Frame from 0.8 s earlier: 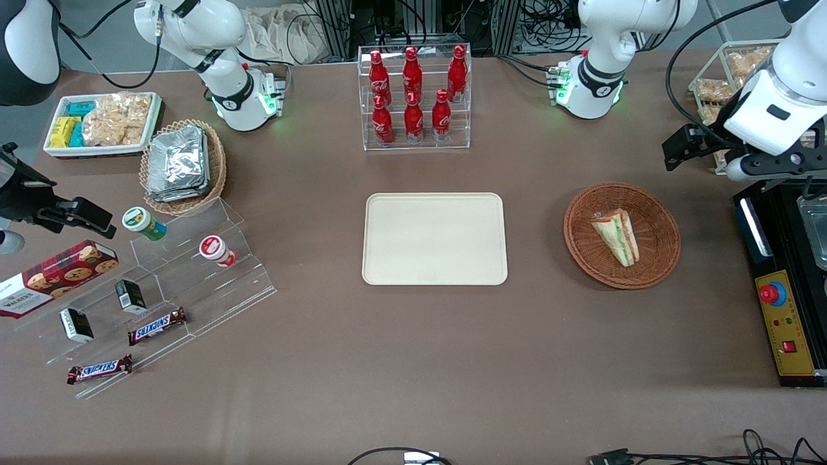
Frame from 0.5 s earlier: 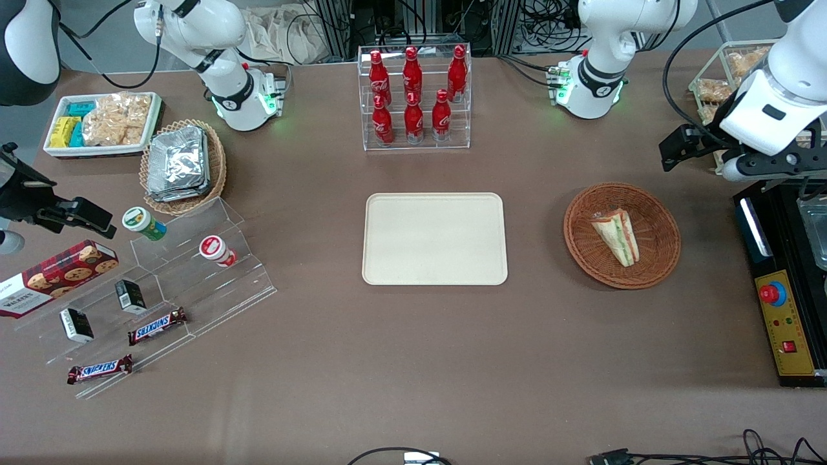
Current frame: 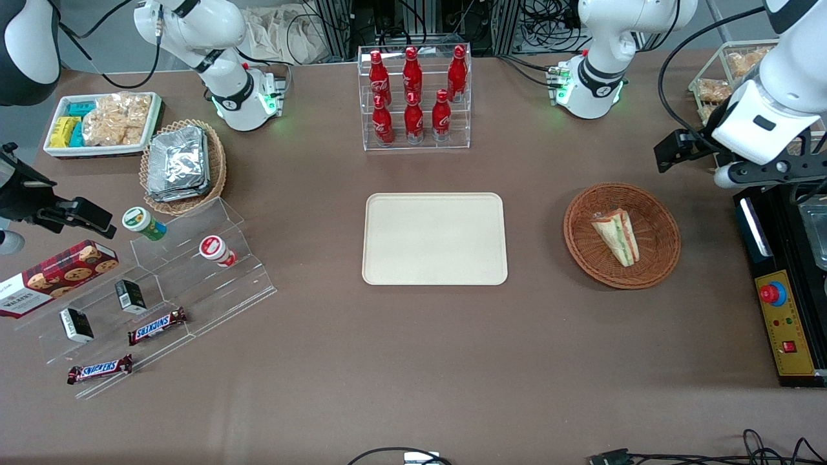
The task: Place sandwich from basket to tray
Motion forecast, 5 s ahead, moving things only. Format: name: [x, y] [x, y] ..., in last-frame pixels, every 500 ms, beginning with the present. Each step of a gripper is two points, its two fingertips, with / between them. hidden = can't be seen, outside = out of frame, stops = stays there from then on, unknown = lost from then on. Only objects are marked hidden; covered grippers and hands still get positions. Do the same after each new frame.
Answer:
wrapped triangular sandwich: [618, 236] [618, 236] [618, 236] [618, 236] [618, 236] [621, 231] [630, 216] [638, 201] [636, 175] [565, 162] [501, 175]
gripper: [662, 168]/[716, 162] [646, 155]/[695, 144] [646, 160]/[688, 142] [631, 209]/[666, 192] [609, 240]/[640, 225] [607, 242]/[633, 228] [613, 237]/[624, 232] [634, 207]/[641, 203] [660, 161]/[670, 159] [554, 140]/[564, 139] [494, 148]/[503, 148]

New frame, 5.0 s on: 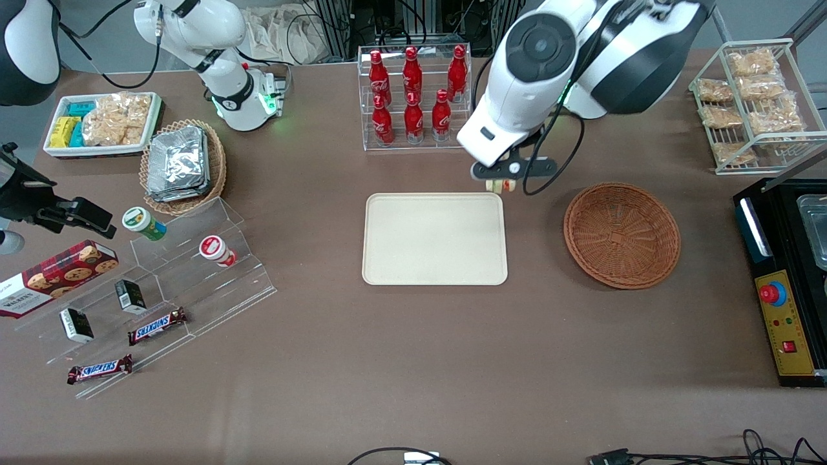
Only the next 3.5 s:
wrapped triangular sandwich: [500, 176] hidden hidden hidden hidden [476, 235] stops
gripper: [494, 149]/[503, 149] [472, 195]/[479, 195] [479, 222]/[486, 223] [475, 231]/[481, 231] [468, 231]/[490, 231] [476, 226]/[513, 224] [513, 192]/[560, 190] [603, 173]/[655, 163]

